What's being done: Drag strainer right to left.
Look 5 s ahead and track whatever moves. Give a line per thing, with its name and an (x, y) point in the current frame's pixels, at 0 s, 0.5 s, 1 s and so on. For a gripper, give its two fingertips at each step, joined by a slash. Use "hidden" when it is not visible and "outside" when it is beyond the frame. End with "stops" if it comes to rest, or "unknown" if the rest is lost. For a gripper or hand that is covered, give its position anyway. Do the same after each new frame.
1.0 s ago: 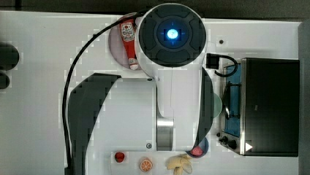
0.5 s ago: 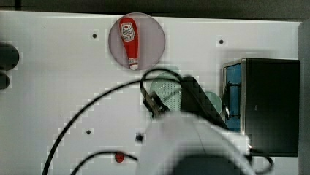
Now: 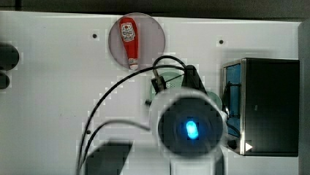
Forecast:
green oval strainer: (170, 102) (170, 102) (167, 102) (164, 103) (151, 106) (138, 108) (116, 107) (100, 107) (86, 106) (74, 105) (66, 106)
gripper: (174, 119)/(160, 89) (165, 127)/(160, 106) (158, 115)/(155, 95) (151, 120)/(149, 100) (148, 117)/(147, 97) (127, 119)/(126, 99) (102, 117)/(99, 98) (86, 116)/(85, 96) (75, 116)/(76, 96) (62, 114)/(63, 94) (47, 117)/(48, 97)

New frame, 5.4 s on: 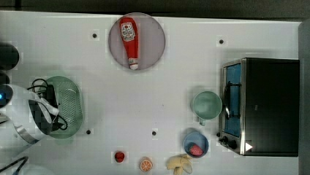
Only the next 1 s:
gripper: (58, 123)/(54, 103) (86, 97)/(72, 71) (237, 105)/(221, 69)

